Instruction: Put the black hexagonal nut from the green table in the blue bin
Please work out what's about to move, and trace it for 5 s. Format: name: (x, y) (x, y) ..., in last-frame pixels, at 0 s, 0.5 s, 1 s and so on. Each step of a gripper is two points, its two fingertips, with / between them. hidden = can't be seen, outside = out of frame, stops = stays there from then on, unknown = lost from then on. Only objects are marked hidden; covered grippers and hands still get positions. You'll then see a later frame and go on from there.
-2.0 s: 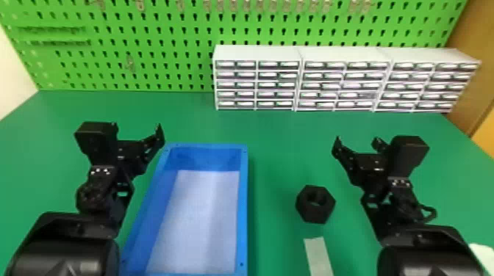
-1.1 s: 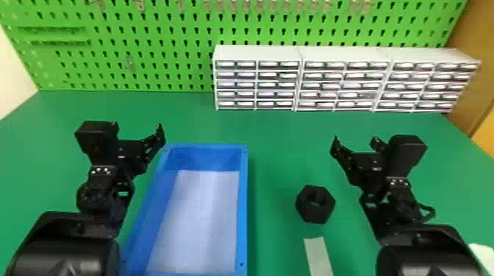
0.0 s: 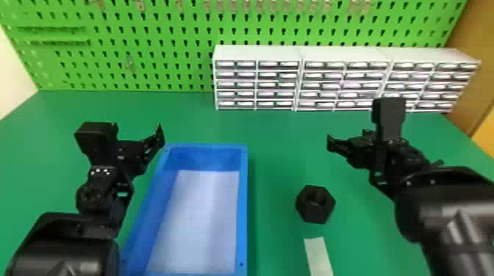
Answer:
robot's right gripper: (330, 137)/(361, 132) (328, 147)/(358, 140) (318, 168)/(344, 158) (315, 182)/(339, 170) (316, 190)/(339, 178) (314, 194)/(336, 182) (313, 198)/(334, 186) (314, 199)/(330, 190) (317, 196)/(326, 192) (319, 195)/(324, 191) (320, 189)/(325, 186)

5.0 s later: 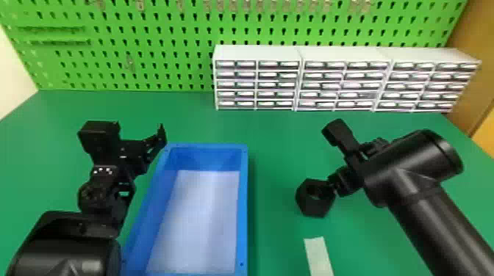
black hexagonal nut: (315, 197) (320, 167) (309, 136) (282, 119) (251, 117) (216, 120) (194, 143) (181, 170) (181, 187) (182, 190) (184, 202)
robot's left gripper: (119, 122)/(160, 124) (119, 122)/(160, 124) (119, 121)/(160, 124) (119, 122)/(160, 124) (119, 122)/(160, 124) (117, 122)/(158, 124) (107, 116)/(150, 118) stops
robot's right gripper: (320, 189)/(325, 186) (326, 158)/(332, 155) (314, 128)/(320, 124) (287, 110)/(293, 106) (258, 104)/(264, 100) (222, 110)/(229, 105) (200, 132)/(206, 127) (187, 159)/(193, 153) (186, 176)/(191, 170) (187, 179)/(194, 172) (186, 187)/(208, 162)

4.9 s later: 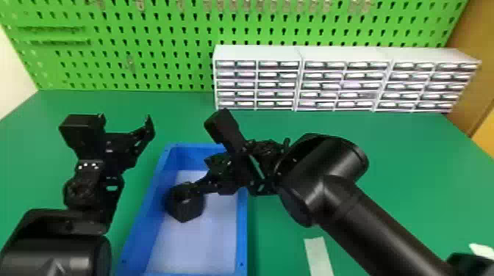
robot's left gripper: (104, 114)/(147, 116) (104, 114)/(147, 116) (103, 115)/(147, 116) (104, 115)/(147, 116) (103, 115)/(147, 116) (103, 115)/(146, 116) (104, 115)/(148, 116) (105, 114)/(148, 115) (107, 114)/(150, 115) (113, 114)/(155, 116) (117, 116)/(159, 117)
robot's right gripper: (186, 186)/(205, 164) (188, 186)/(213, 158) (198, 164)/(224, 140) (230, 123)/(259, 106) (255, 105)/(286, 91) (287, 94)/(321, 87) (309, 95)/(347, 93) (319, 100)/(359, 100) (326, 110)/(369, 111) (331, 118)/(375, 120) (334, 119)/(378, 122)

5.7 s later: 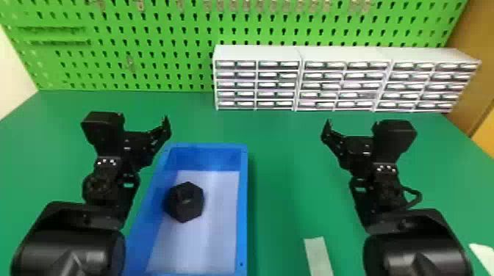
robot's left gripper: (124, 113)/(165, 116) (128, 113)/(169, 116) (120, 122)/(161, 124) (112, 119)/(154, 121) (119, 116)/(160, 119) (119, 121)/(160, 125) stops
robot's right gripper: (331, 120)/(374, 122) (333, 122)/(376, 124) (341, 128)/(385, 131) (344, 127)/(388, 130) (342, 130)/(386, 133) (345, 130)/(389, 133) stops

